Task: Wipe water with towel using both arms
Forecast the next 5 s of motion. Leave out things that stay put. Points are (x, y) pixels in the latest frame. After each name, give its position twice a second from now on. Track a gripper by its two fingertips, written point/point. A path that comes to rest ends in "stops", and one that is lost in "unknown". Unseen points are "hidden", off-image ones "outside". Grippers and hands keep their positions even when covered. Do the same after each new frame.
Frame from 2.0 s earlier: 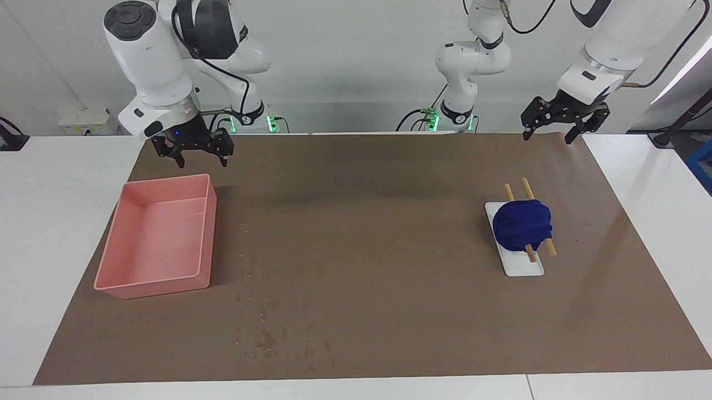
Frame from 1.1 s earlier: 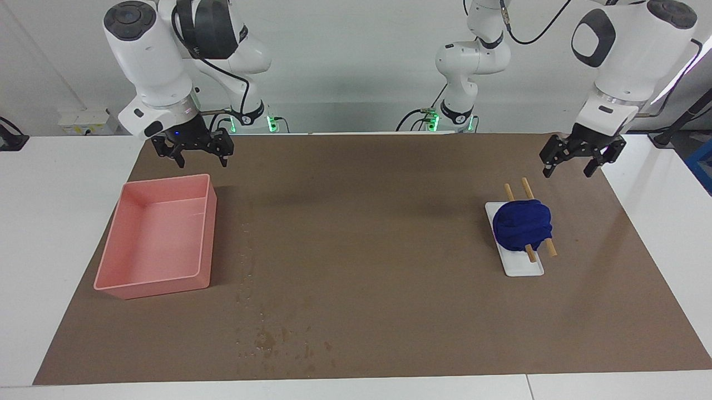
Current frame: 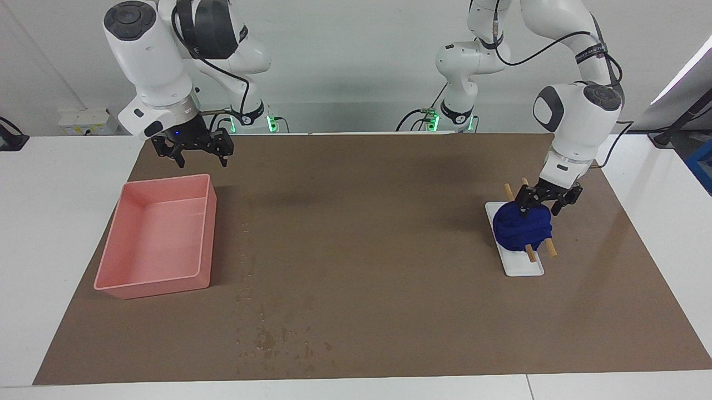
blue towel: (522, 224) (521, 224) (525, 221) (494, 214) (417, 196) (386, 189) (360, 182) (359, 188) (360, 190) (359, 190) (347, 192)
robot's left gripper: (526, 216)/(554, 214) (537, 217)/(548, 216) (546, 209)/(550, 208) (505, 201)/(506, 199) (428, 183)/(428, 180) (379, 170)/(378, 166) (360, 165)/(359, 162) (367, 178)/(365, 175) (366, 177)/(364, 174) (365, 177)/(364, 174) (368, 178)/(364, 169)
robot's right gripper: (184, 164)/(223, 164) (183, 164)/(223, 163) (183, 163)/(223, 163) (186, 166)/(226, 164) (252, 182)/(281, 183) (335, 183)/(342, 199) (359, 192)/(361, 212) (360, 181)/(364, 204) (356, 179)/(361, 198) (358, 189)/(360, 192) (325, 198)/(329, 198)

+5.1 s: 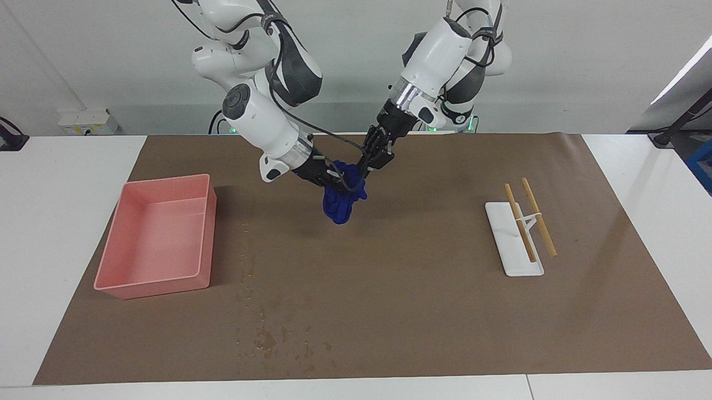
blue towel: (344, 192) (276, 223) (251, 232) (250, 234) (243, 228) (243, 219) (245, 209) (250, 191) (252, 180) stops
robot's left gripper: (373, 178)/(370, 165) (433, 181)/(446, 167) (451, 169)/(486, 165) (506, 152)/(543, 150) (526, 139)/(564, 139) stops
robot's right gripper: (312, 205)/(316, 204) (249, 224)/(253, 221) (248, 229)/(252, 227) (234, 240)/(237, 237) (234, 230)/(238, 228) (236, 215)/(240, 214) (238, 199)/(242, 198) (240, 188)/(244, 186) (242, 177)/(245, 176) stops

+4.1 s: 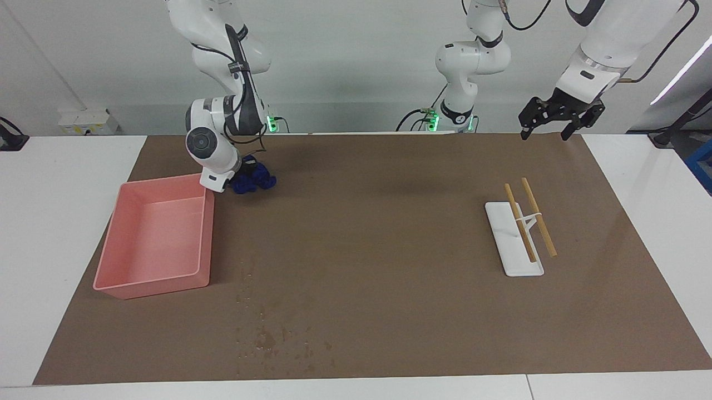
blue towel: (253, 178) (254, 178) (255, 178) (257, 178) (257, 178) (257, 181) (256, 184) (256, 187) (247, 186) (236, 184) (225, 182)

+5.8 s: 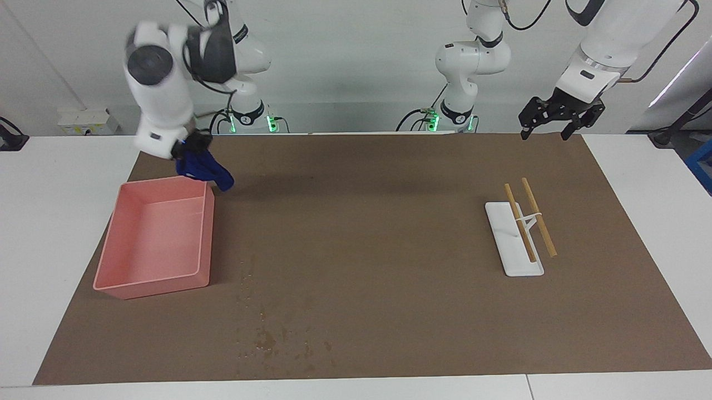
blue towel: (204, 169) (159, 119) (155, 140) (146, 150) (151, 189) (173, 228) (175, 236) stops
robot's right gripper: (186, 159)/(192, 157) (141, 105)/(147, 104) (141, 125)/(148, 123) (121, 139)/(127, 137) (134, 187)/(140, 185) (130, 195)/(152, 187) (128, 174)/(170, 159) (161, 156)/(203, 148) (168, 160)/(209, 151) (175, 162)/(216, 153) (179, 162)/(218, 153)

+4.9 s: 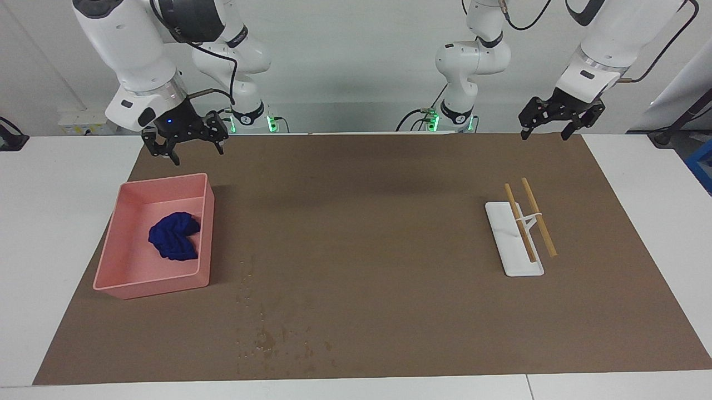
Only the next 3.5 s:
robot's right gripper: (178, 162)/(218, 152) (175, 163)/(215, 154) (181, 160)/(221, 154) (178, 161)/(218, 154) (160, 167)/(201, 162) (157, 167)/(198, 163) (162, 166)/(202, 163) (166, 165)/(206, 163)

